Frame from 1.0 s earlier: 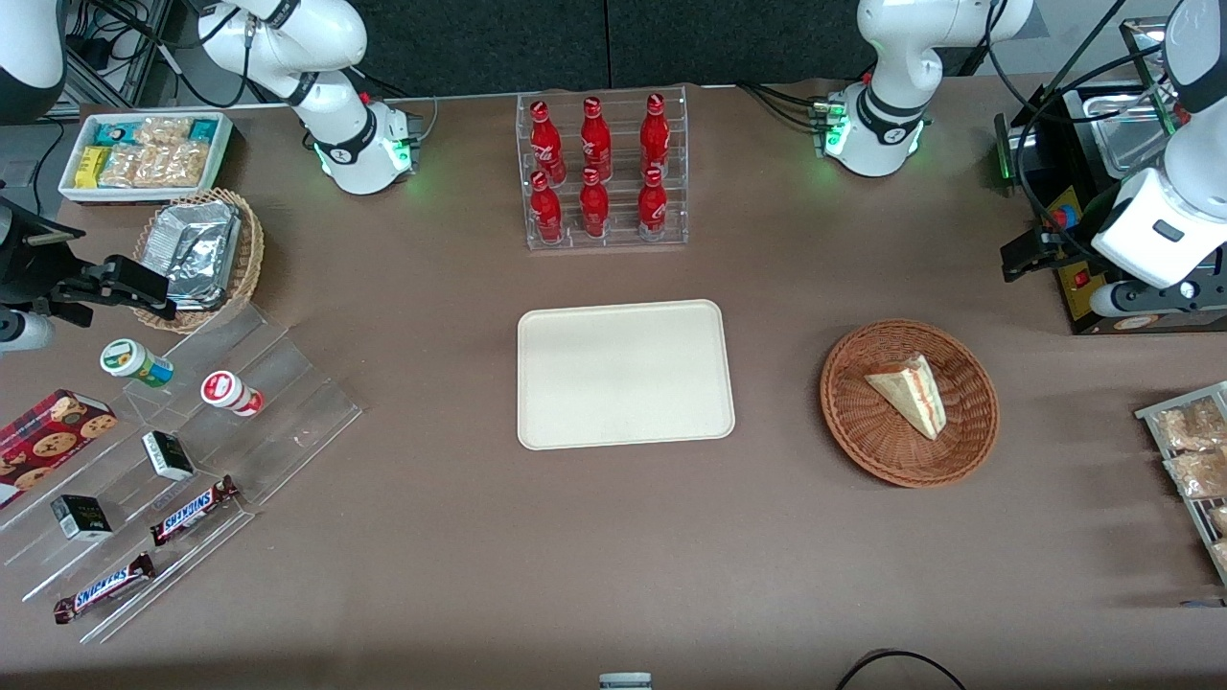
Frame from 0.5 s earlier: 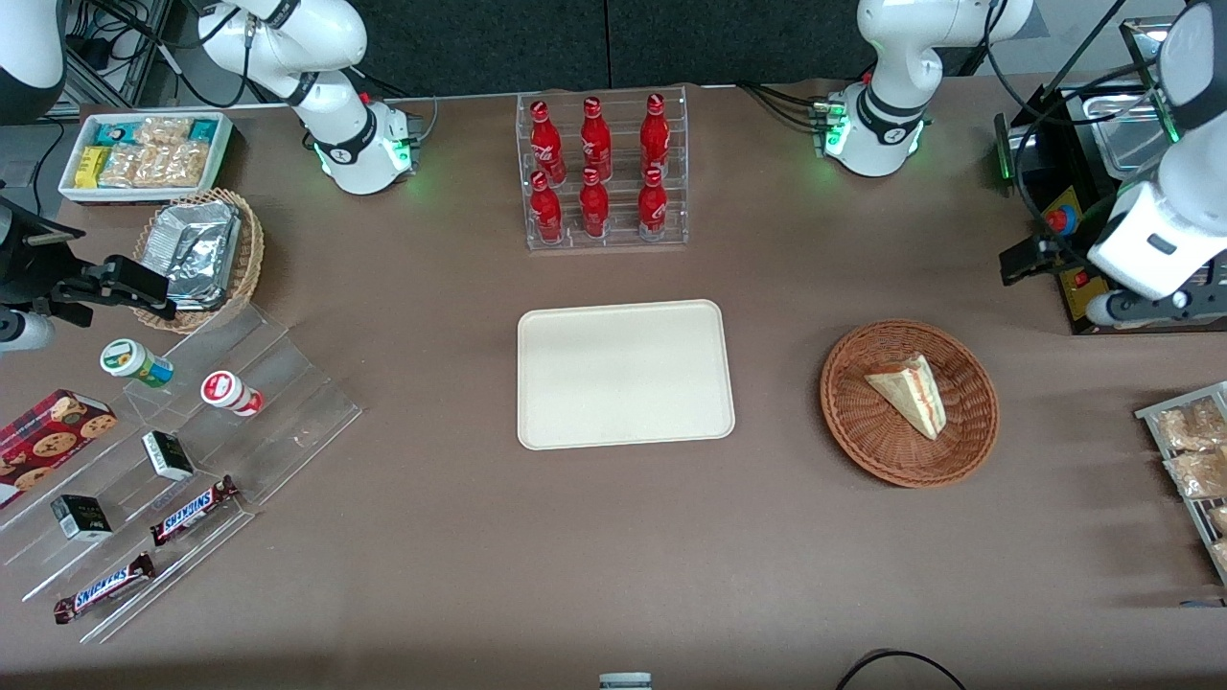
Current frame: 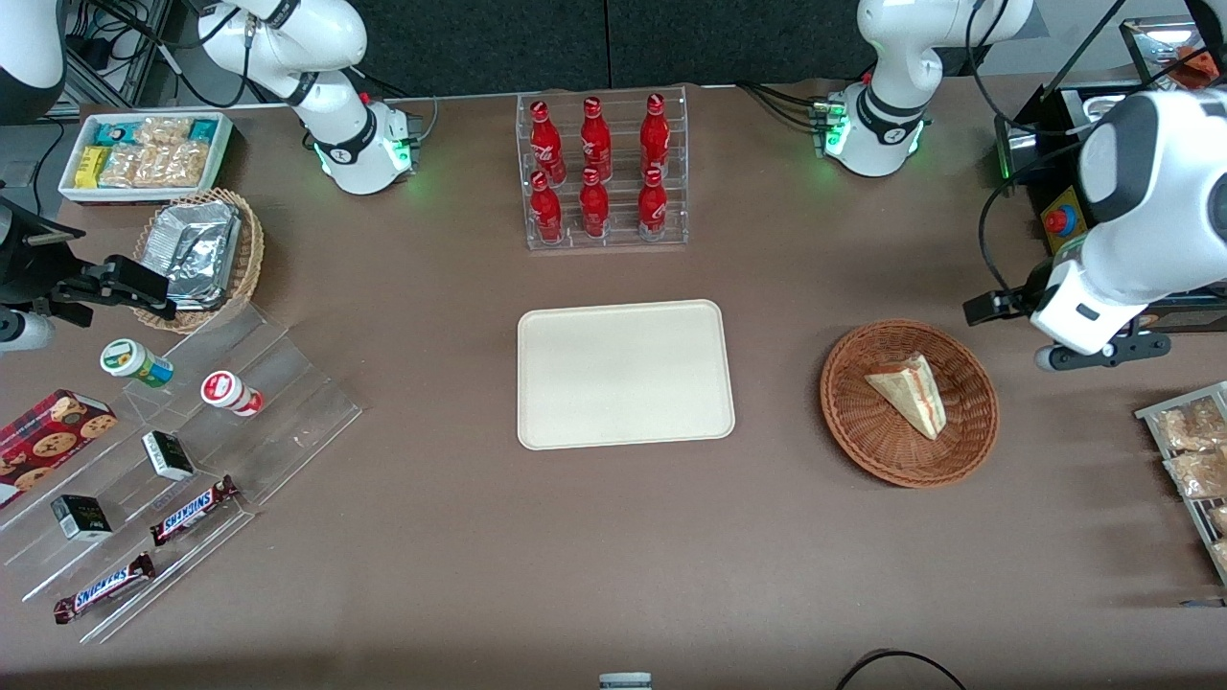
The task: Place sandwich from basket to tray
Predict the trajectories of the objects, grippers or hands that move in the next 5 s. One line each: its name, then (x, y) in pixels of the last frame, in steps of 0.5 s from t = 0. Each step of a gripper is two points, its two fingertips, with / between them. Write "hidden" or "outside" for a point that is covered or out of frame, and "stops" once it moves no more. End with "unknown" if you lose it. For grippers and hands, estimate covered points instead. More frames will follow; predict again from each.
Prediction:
triangular sandwich: (911, 393) (911, 393) (911, 393) (911, 393) (911, 393) (911, 393) (913, 389) (846, 394) (761, 397) (678, 391) (637, 384)
gripper: (972, 320)/(1036, 309) (950, 361)/(1002, 338) (924, 383)/(965, 354) (912, 389)/(949, 357) (902, 391)/(938, 359) (895, 391)/(926, 363) (902, 376)/(914, 365) (848, 381)/(856, 376) (757, 370)/(766, 367) (673, 367)/(683, 365) (634, 361)/(643, 360)

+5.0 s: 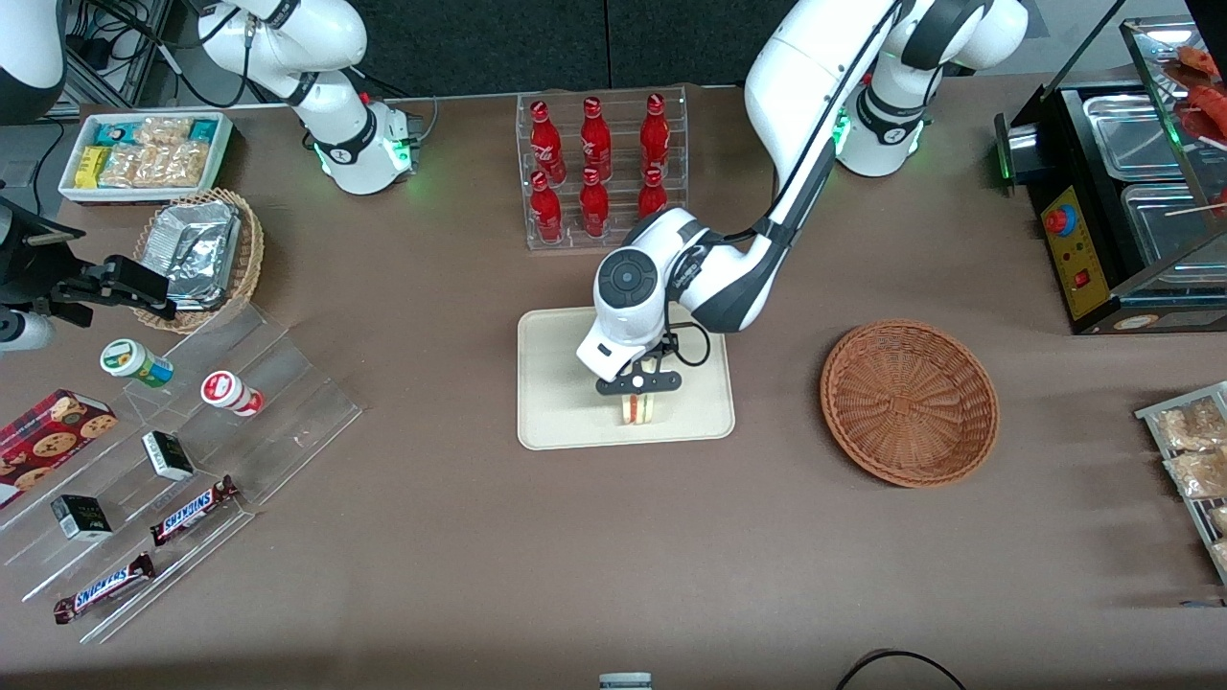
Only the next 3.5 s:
gripper: (633, 362)/(643, 361) (625, 356)/(634, 355) (616, 356)/(640, 354) (604, 360)/(655, 356) (663, 382)/(717, 369) (744, 390)/(801, 380) (806, 380)/(866, 372) (865, 354)/(929, 347)

